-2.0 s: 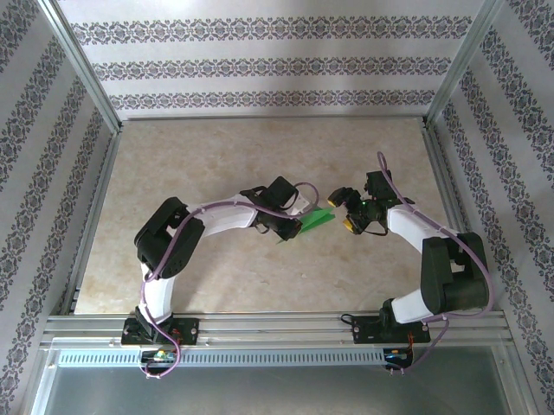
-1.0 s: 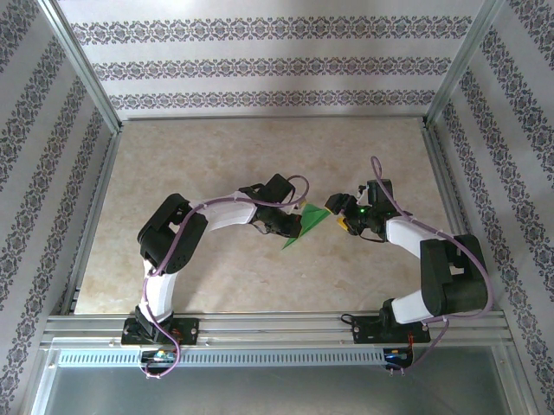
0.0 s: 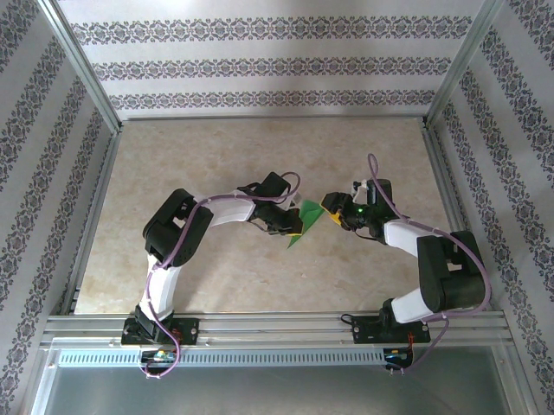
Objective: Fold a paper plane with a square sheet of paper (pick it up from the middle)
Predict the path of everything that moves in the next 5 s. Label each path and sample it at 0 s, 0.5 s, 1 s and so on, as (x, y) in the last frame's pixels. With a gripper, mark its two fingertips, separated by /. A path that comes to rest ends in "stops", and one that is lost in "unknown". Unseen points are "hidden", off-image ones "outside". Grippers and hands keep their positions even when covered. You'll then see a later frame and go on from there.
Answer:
robot's right gripper: (320, 203)/(329, 213) (309, 214)/(314, 220) (303, 223)/(305, 224) (301, 219)/(302, 220) (305, 223)/(306, 223) (306, 224)/(308, 225) (307, 224)/(308, 225) (306, 224)/(308, 225) (304, 222)/(306, 223) stops

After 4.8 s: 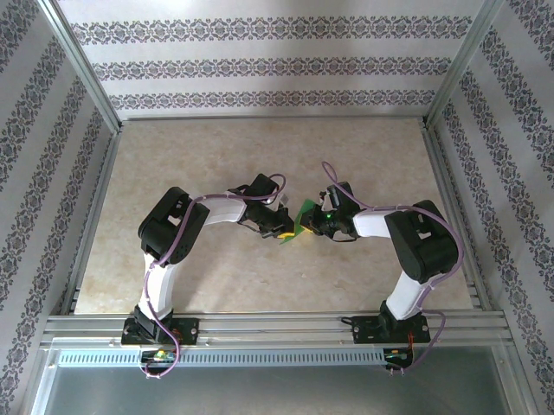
robot's left gripper: (292, 234)/(294, 234) (286, 238)/(290, 236) (282, 238)/(286, 237) (277, 240)/(282, 238) (295, 226)/(297, 225) (294, 233)/(295, 233) (292, 236)/(293, 236) (292, 237)/(292, 237) (291, 237)/(292, 237) (291, 237)/(292, 237) (287, 241)/(289, 240)

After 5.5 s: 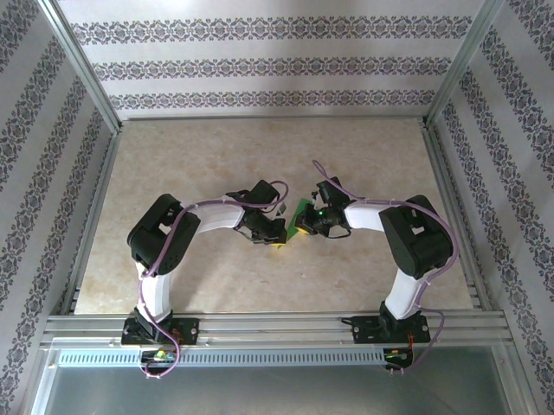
robot's left gripper: (283, 244)/(284, 244) (282, 245)/(283, 245) (273, 253)/(274, 253) (288, 231)/(288, 231) (284, 235)/(284, 235) (270, 243)/(270, 243) (282, 231)/(282, 231) (280, 235)/(280, 235) stops
robot's right gripper: (297, 227)/(298, 227) (297, 227)/(298, 227) (296, 227)/(297, 227) (295, 226)/(296, 227) (293, 225)/(294, 226) (286, 226)/(287, 227) (286, 226)/(287, 227) (286, 226)/(287, 227) (295, 220)/(296, 221) (309, 202)/(311, 203) (296, 204)/(298, 205)

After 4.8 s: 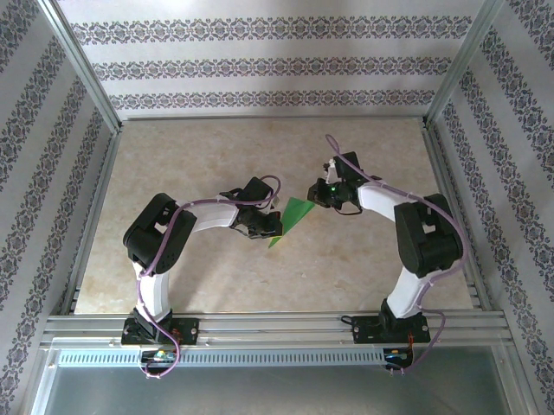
robot's left gripper: (280, 236)/(280, 236) (280, 236)/(280, 236) (279, 236)/(280, 236) (279, 236)/(280, 236) (279, 236)/(279, 236) (278, 237)/(278, 237) (284, 230)/(286, 230) (283, 235)/(284, 235) (264, 254)/(267, 253) (245, 214)/(260, 214) (203, 199)/(231, 195)
robot's right gripper: (308, 198)/(309, 199) (285, 221)/(287, 221) (288, 220)/(289, 221) (306, 206)/(308, 206) (322, 196)/(323, 197) (297, 211)/(298, 212) (291, 220)/(293, 220) (291, 220)/(293, 221) (293, 220)/(294, 221) (292, 202)/(300, 205) (284, 202)/(310, 209)

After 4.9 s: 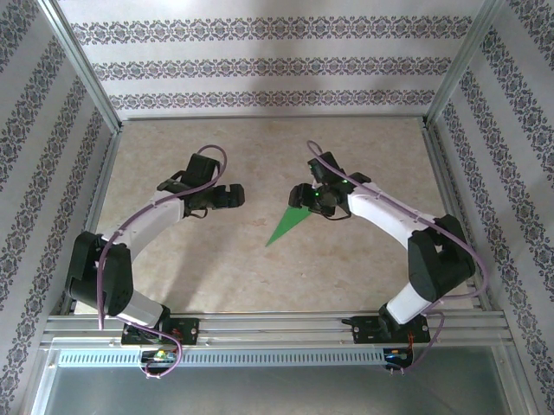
green folded paper: (289, 220) (289, 220) (289, 220) (286, 216) (277, 208) (268, 199) (260, 200) (255, 204) (259, 206) stops
robot's left gripper: (210, 200)/(239, 197) (198, 196)/(225, 189) (199, 198)/(225, 191) (201, 200)/(227, 193) (202, 201)/(227, 194) (195, 200)/(220, 190) (205, 195)/(225, 184) (231, 206)/(239, 197) (249, 208)/(253, 203) (253, 202)/(254, 202) (252, 203)/(252, 203)
robot's right gripper: (294, 203)/(312, 208) (274, 211)/(300, 214) (281, 212)/(297, 215) (287, 215)/(297, 218) (293, 216)/(293, 216) (282, 197)/(283, 197) (260, 192)/(260, 192) (266, 202)/(267, 202) (269, 205)/(270, 206) (272, 205)/(275, 208) (276, 205)/(276, 206)

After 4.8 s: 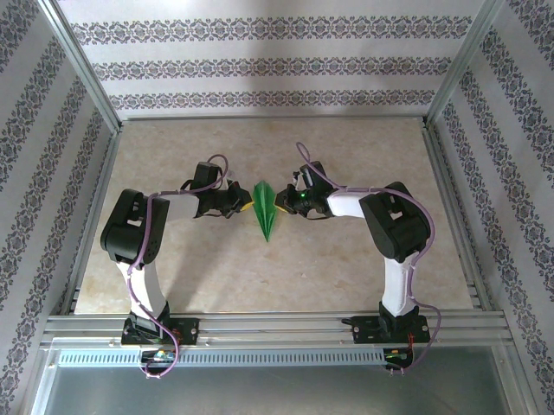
robot's left gripper: (253, 202)/(254, 202) (247, 205)/(247, 205) (243, 212)/(243, 212) (238, 217)/(243, 213) (251, 217)/(257, 213) (256, 222)/(264, 218) (253, 221)/(262, 217) (254, 217)/(264, 214) (256, 222)/(265, 219) (260, 226)/(270, 224) (263, 225)/(274, 223)

